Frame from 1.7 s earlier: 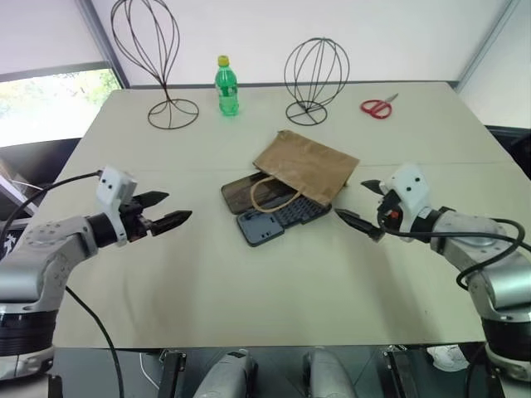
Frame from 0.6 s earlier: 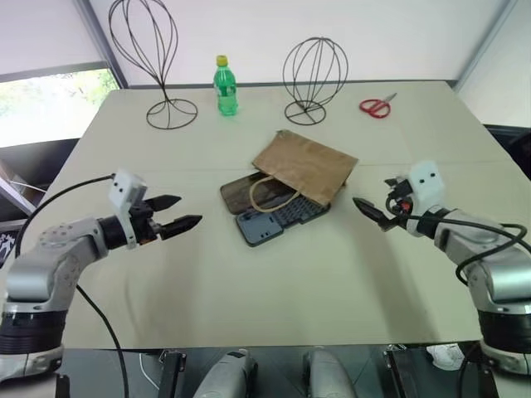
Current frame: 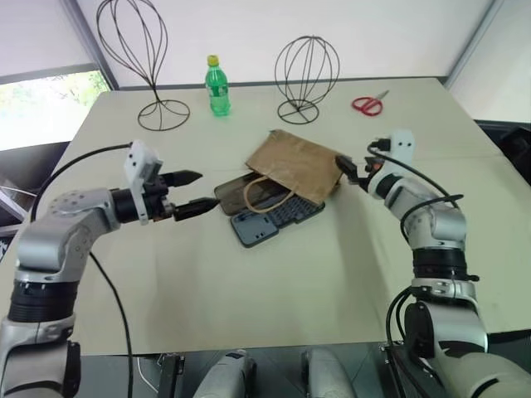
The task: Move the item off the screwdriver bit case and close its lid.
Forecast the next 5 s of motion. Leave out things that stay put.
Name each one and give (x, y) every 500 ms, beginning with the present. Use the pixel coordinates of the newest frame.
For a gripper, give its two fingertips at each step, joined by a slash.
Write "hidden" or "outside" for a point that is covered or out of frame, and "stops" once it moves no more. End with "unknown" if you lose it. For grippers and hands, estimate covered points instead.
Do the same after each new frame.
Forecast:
brown paper bag: (294, 167) (287, 167) (305, 157) (367, 149) (410, 164) (407, 170) (412, 170) (421, 171) stops
screwdriver bit case with translucent lid: (269, 205) (266, 204) (264, 203) (264, 203) (264, 203) (264, 203) (265, 203) (271, 202) (272, 211) (264, 244) (261, 251)
left gripper: (203, 175)/(221, 201) (207, 179)/(226, 203) (210, 181)/(229, 204) (212, 182)/(232, 206) (216, 185)/(236, 208) (213, 175)/(234, 196) (210, 164)/(231, 183) (220, 179)/(232, 192) (230, 192)/(233, 196) (230, 208)/(232, 211) (230, 205)/(233, 221)
right gripper: (370, 145)/(336, 156) (347, 152)/(331, 155) (353, 139)/(348, 138) (415, 126)/(411, 127) (474, 146)/(458, 150) (473, 121)/(434, 128) (401, 105)/(360, 119) (335, 142)/(303, 157) (358, 165)/(328, 182) (365, 208)/(345, 234) (363, 214)/(344, 242)

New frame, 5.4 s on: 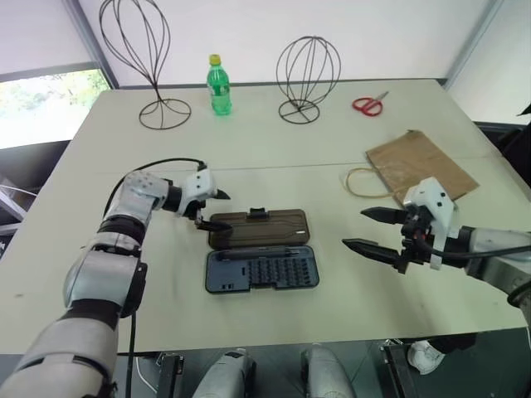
screwdriver bit case with translucent lid: (261, 251) (259, 251) (265, 250) (265, 250) (263, 252) (256, 252) (256, 251) (256, 246) (254, 243) (253, 241) (253, 238)
left gripper: (231, 198)/(233, 227) (230, 254)/(231, 279) (233, 269)/(235, 273) (233, 273)/(235, 275) (235, 268)/(236, 270) (233, 270)/(234, 273) (229, 275)/(230, 278) (227, 272)/(228, 275) (233, 256)/(234, 259) (210, 187)/(211, 190) (213, 208)/(215, 211)
right gripper: (360, 212)/(342, 240) (347, 194)/(329, 222) (329, 179)/(312, 205) (304, 179)/(290, 205) (294, 198)/(282, 221) (284, 211)/(281, 216) (282, 210)/(281, 214) (284, 202)/(284, 205) (283, 199)/(283, 202) (282, 196)/(282, 200) (283, 188)/(283, 202)

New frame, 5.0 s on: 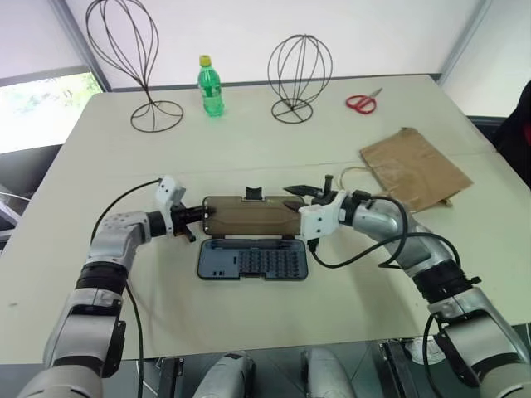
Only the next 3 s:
screwdriver bit case with translucent lid: (253, 238) (259, 236) (258, 248) (260, 255) (260, 255) (259, 255) (256, 260)
left gripper: (213, 208)/(215, 211) (222, 201)/(223, 203) (239, 191)/(240, 194) (248, 185)/(249, 188) (263, 213)/(264, 216) (260, 229)/(260, 233) (247, 235)/(246, 239)
right gripper: (283, 188)/(283, 202) (339, 154)/(321, 197) (315, 183)/(301, 219) (269, 228)/(261, 254) (252, 273)/(251, 277) (252, 276)/(251, 279) (251, 280)/(250, 284)

